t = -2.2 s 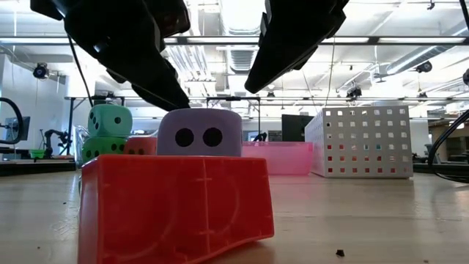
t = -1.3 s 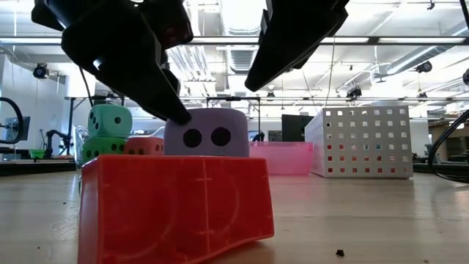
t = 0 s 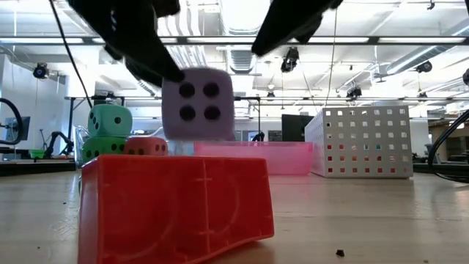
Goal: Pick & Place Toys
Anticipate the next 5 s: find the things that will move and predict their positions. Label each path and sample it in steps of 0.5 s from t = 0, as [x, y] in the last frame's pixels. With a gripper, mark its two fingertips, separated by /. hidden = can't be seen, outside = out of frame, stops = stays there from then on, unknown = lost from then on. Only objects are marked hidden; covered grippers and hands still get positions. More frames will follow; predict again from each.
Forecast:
purple foam die: [198, 104] [169, 84] [152, 106] [151, 82] [151, 68] [157, 93] [157, 110] [153, 119] stops
robot's left gripper: [186, 95]/[182, 84] [154, 73]/[167, 68] [140, 94]/[157, 94] [143, 62]/[161, 61] [134, 58]/[152, 57] [150, 81]/[167, 83] [148, 96]/[166, 98] [143, 110]/[161, 112] [141, 111]/[160, 113] [136, 110]/[161, 113] [134, 108]/[159, 111]
robot's right gripper: [259, 54]/[259, 54] [273, 18]/[273, 19] [283, 37]/[283, 37] [292, 46]/[292, 46] [292, 43]/[292, 43] stops

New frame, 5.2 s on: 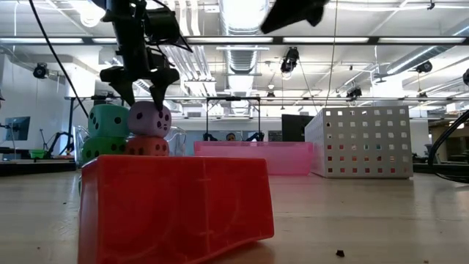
robot's left gripper: [134, 108]/[159, 111] [136, 106]/[159, 110] [135, 110]/[159, 113] [136, 110]/[159, 113] [136, 110]/[158, 114] [131, 110]/[156, 114] [132, 110]/[156, 114] [133, 106]/[157, 109] [134, 98]/[157, 102] [142, 80]/[145, 61] [134, 60]/[103, 32]
robot's right gripper: [265, 32]/[266, 32] [245, 40]/[245, 40] [243, 39]/[244, 39] [244, 41]/[244, 41] [245, 44]/[245, 44] [245, 43]/[245, 44] [245, 44]/[245, 44] [246, 43]/[246, 43] [246, 42]/[246, 43] [253, 45]/[253, 45] [283, 53]/[283, 53]

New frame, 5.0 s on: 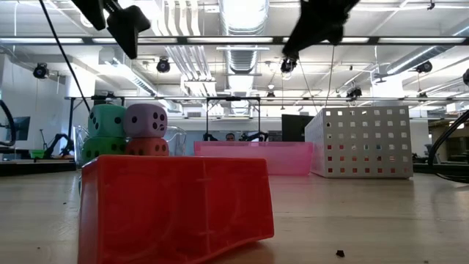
green toy building block: hidden hidden hidden hidden [123, 185] [128, 182] [135, 179] [141, 175] [157, 120] [166, 31] [177, 7]
robot's left gripper: [134, 60]/[103, 32] [159, 83]/[118, 69] [163, 131]/[112, 138] [158, 138]/[110, 148] [156, 152]/[109, 164] [165, 148]/[90, 169] [161, 172]/[79, 196] [144, 179]/[106, 189] [149, 153]/[123, 153] [177, 29]/[169, 13] outside
robot's right gripper: [283, 53]/[283, 53] [300, 37]/[300, 38] [297, 41]/[297, 41] [297, 39]/[297, 40] [297, 40]/[297, 40] [297, 40]/[297, 40] [297, 40]/[297, 40] [297, 40]/[297, 40] [293, 35]/[293, 35] outside outside

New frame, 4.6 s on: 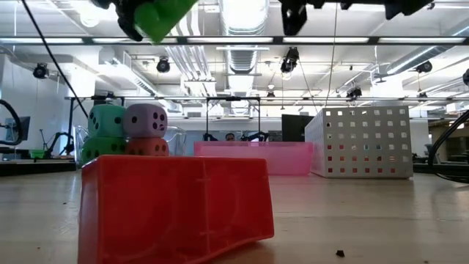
green toy building block: [167, 12] [180, 6] [180, 2] hidden hidden [210, 12] [282, 35] [331, 65] [346, 102] [351, 135] [354, 147]
robot's left gripper: [177, 18]/[169, 0] outside outside outside outside outside [173, 26]/outside [161, 34]/[157, 5] stops
robot's right gripper: outside outside outside outside outside outside [259, 26]/[266, 33] [321, 68]/[330, 69] [328, 104]/[339, 105] [331, 128]/[343, 129] [337, 140]/[350, 141]

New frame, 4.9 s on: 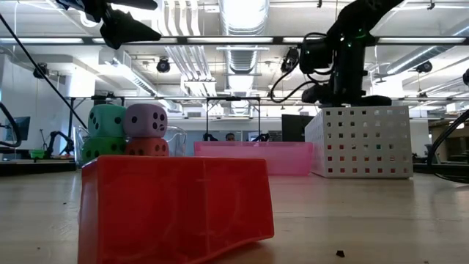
robot's left gripper: [161, 37]/[156, 8] [161, 37]/[156, 8] [160, 37]/[156, 8] [159, 41]/[154, 14] [159, 41]/[154, 14] [158, 43]/[153, 16] [158, 43]/[153, 16] [156, 47]/[152, 20] [155, 48]/[151, 22] [156, 47]/[151, 21] [157, 44]/[152, 18]
robot's right gripper: [336, 139]/[349, 140] [339, 143]/[351, 144] [337, 143]/[352, 144] [331, 142]/[357, 144] [334, 117]/[360, 123] [349, 79]/[369, 96] [391, 34]/[403, 63] outside outside outside outside

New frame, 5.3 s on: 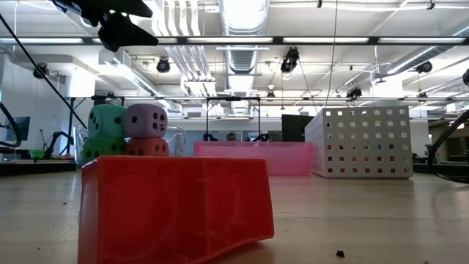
box of playing cards: hidden hidden hidden [383, 190] [372, 188] [360, 187] [357, 185] [356, 183] [355, 182] [307, 102] [280, 74]
robot's left gripper: [158, 42]/[153, 16] [160, 37]/[153, 7] [160, 37]/[153, 7] [159, 37]/[152, 7] [159, 36]/[151, 5] [155, 38]/[147, 7] [155, 38]/[147, 7] [155, 38]/[147, 7] [155, 38]/[146, 8] [153, 41]/[145, 11] [153, 42]/[144, 13]
robot's right gripper: outside outside outside [448, 206]/[444, 182] [352, 114]/[375, 119] [329, 152]/[354, 152] [326, 181]/[354, 181] [332, 201]/[349, 193] [332, 190]/[348, 185] [285, 89]/[303, 100] [253, 76]/[269, 84]

